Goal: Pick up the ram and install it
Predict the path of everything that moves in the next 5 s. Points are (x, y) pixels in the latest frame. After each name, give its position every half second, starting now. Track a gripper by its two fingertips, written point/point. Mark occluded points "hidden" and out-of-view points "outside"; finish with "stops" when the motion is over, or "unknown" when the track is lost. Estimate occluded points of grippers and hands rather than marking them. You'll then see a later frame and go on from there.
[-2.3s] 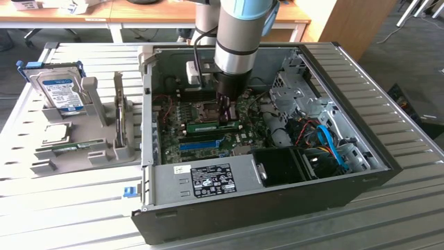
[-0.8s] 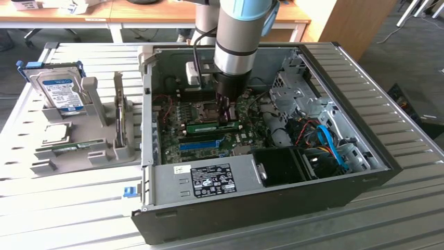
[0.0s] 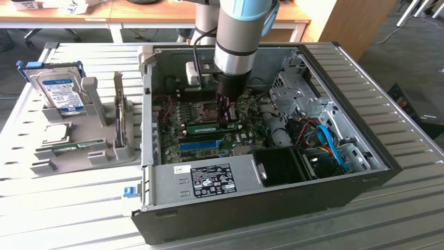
black robot gripper: (223, 128)/(222, 122) (224, 125)/(222, 119) (224, 121)/(223, 115) (225, 115)/(223, 110) (225, 111)/(223, 106) (225, 108)/(223, 102) (224, 105)/(223, 100) (224, 101)/(223, 96) (225, 98)/(223, 93) stops

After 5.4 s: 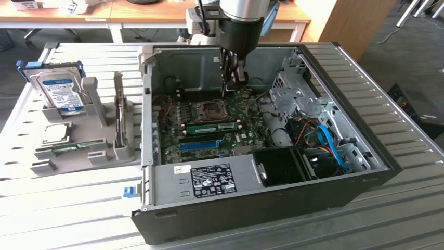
black robot gripper: (224, 97)/(223, 94) (224, 96)/(223, 94) (224, 96)/(224, 94) (227, 95)/(227, 94) (232, 94)/(232, 93) (238, 94)/(238, 93) (241, 95)/(241, 94) (241, 97)/(241, 96) (241, 99)/(241, 97) (240, 101)/(240, 99) (240, 103)/(240, 101)

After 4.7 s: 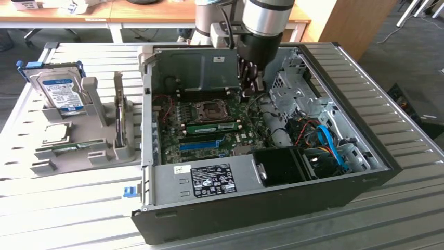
black robot gripper: (240, 101)/(240, 100) (240, 103)/(240, 102) (240, 106)/(240, 104) (239, 108)/(239, 106) (239, 109)/(239, 108) (239, 111)/(239, 110) (239, 113)/(239, 112) (239, 115)/(239, 114) (238, 116)/(238, 115) stops

